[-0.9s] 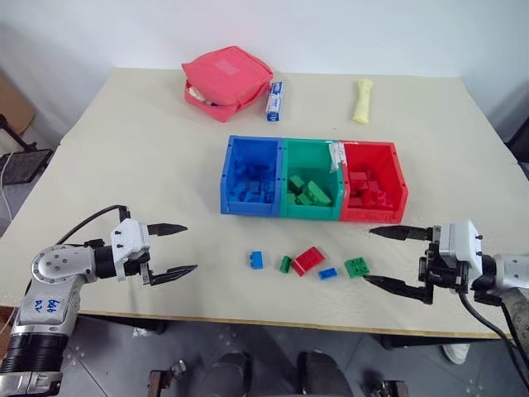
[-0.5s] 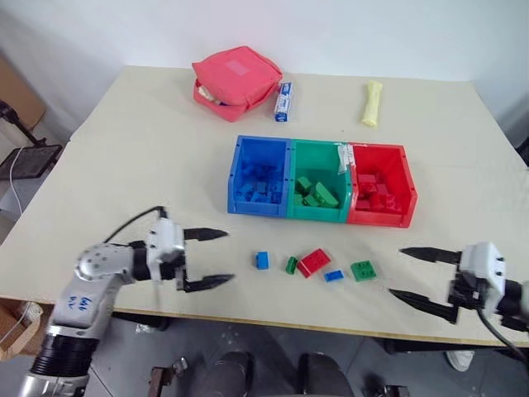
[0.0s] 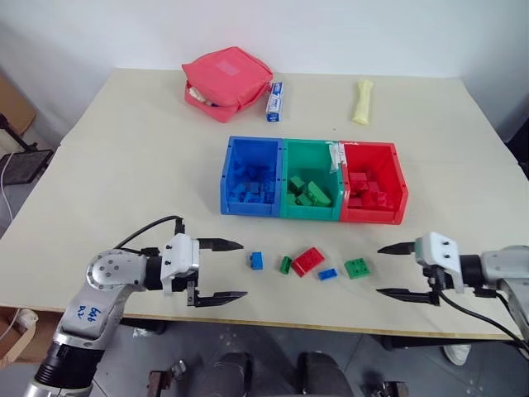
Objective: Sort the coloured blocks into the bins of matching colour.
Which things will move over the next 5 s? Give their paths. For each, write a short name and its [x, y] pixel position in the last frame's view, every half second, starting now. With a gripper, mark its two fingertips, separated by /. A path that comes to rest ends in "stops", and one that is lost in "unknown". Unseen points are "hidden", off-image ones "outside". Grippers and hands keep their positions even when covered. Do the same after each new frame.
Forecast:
square green block: [357, 268] [336, 223] [314, 178] [297, 166] [295, 171] [292, 172] [294, 173] [288, 171] hidden [289, 170] [284, 170]
flat blue block: [327, 274] [327, 274] [327, 274] [327, 275] [327, 274] [325, 273] [322, 260] [290, 196] [248, 172] [244, 175] [240, 175]
large red block: [308, 261] [307, 262] [307, 262] [306, 262] [307, 261] [304, 261] [302, 263] [299, 262] [301, 262] [299, 261] [295, 261]
small green block: [285, 265] [285, 265] [285, 265] [284, 265] [285, 265] [281, 265] [278, 264] [275, 263] [277, 264] [275, 263] [271, 262]
left gripper: [244, 247]/[248, 293] [226, 235]/[236, 276] [209, 222]/[224, 259] [206, 218]/[223, 255] [229, 230]/[236, 270] [232, 239]/[235, 280] [224, 237]/[232, 278] [197, 221]/[218, 253] [195, 224]/[216, 256] [221, 232]/[231, 271] [227, 243]/[232, 285]
right gripper: [377, 251]/[375, 290] [352, 211]/[347, 241] [328, 171]/[318, 191] [329, 161]/[313, 187] [364, 226]/[356, 265] [340, 254]/[341, 289] [318, 252]/[318, 267] [293, 191]/[288, 204] [270, 171]/[261, 193] [331, 212]/[326, 252] [324, 239]/[328, 275]

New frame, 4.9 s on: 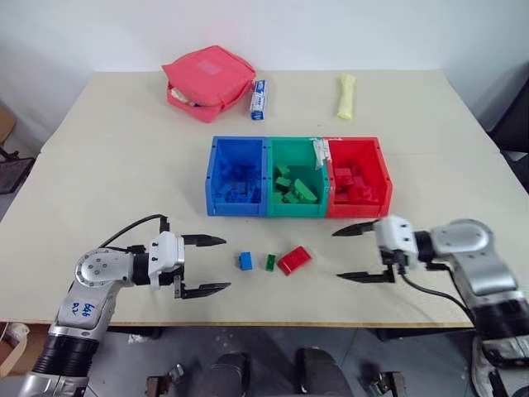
square green block: [283, 170] [290, 170] [288, 170] [291, 170] [297, 171] [297, 170] [295, 170] [295, 170] [292, 169] [295, 169] [296, 169]
flat blue block: [238, 175] [246, 175] [244, 175] [246, 175] [252, 175] [252, 174] hidden hidden [246, 175] [250, 174] [252, 174]
large red block: [294, 260] [298, 265] [342, 193] [358, 171] [361, 178] [361, 178] [358, 177] [358, 177] [354, 176] [357, 177] [359, 177]
small green block: [270, 262] [276, 263] [274, 262] [276, 263] [281, 263] [280, 263] [290, 229] [309, 175] [297, 176] [297, 179] [299, 179]
tall blue block: [245, 261] [250, 261] [249, 261] [251, 261] stops
left gripper: [226, 241]/[231, 284] [227, 248]/[233, 289] [229, 225]/[243, 263] [222, 216]/[238, 252] [226, 229]/[234, 267] [262, 243]/[263, 278] [289, 218]/[295, 243] [303, 169]/[316, 184] [262, 171]/[277, 200] [211, 206]/[222, 244] [232, 234]/[241, 270]
right gripper: [331, 235]/[336, 275] [293, 253]/[298, 274] [348, 179]/[337, 196] [363, 161]/[348, 189] [356, 212]/[351, 252] [363, 248]/[359, 289] [392, 243]/[374, 277] [430, 227]/[396, 250] [398, 220]/[372, 252] [354, 226]/[344, 268] [342, 243]/[340, 286]

